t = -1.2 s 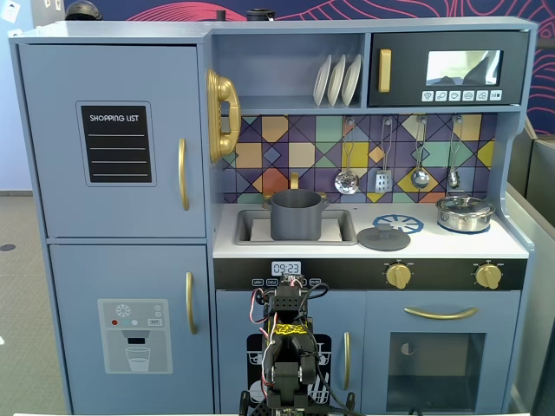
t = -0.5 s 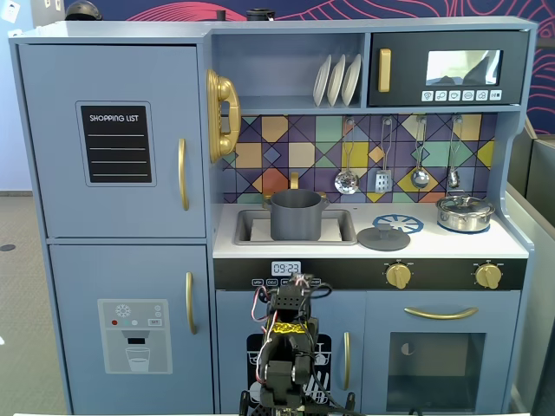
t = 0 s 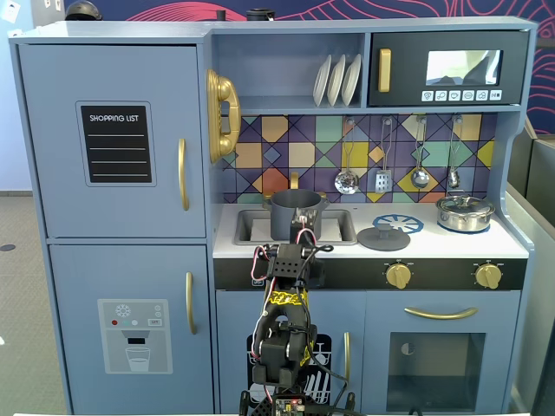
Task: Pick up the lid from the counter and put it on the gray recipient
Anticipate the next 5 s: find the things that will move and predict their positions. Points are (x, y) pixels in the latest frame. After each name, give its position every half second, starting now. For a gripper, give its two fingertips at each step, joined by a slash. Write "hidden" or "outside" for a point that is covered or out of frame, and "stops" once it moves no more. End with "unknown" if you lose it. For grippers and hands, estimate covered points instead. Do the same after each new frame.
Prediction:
gray pot lid: (383, 237) (383, 237) (383, 237) (383, 237) (383, 237) (386, 238) (370, 218) (341, 183) (306, 186) (298, 193) (297, 195)
black robot gripper: (305, 252)/(311, 252) (327, 244)/(339, 246) (349, 237)/(366, 239) (368, 230)/(391, 233) (377, 227)/(398, 231) (381, 228)/(396, 230) (365, 207)/(375, 209) (336, 173)/(346, 175) (301, 176)/(311, 177) (292, 184)/(303, 184) (292, 187)/(304, 187)

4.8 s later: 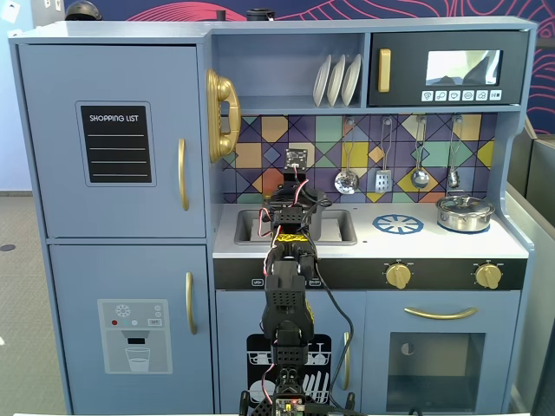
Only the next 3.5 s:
black robot gripper: (291, 186)/(303, 186) (292, 188)/(307, 188) (292, 189)/(311, 190) (290, 200)/(310, 201) (287, 240)/(302, 241) (288, 291)/(294, 291) (288, 302)/(293, 302) (288, 302)/(293, 302)

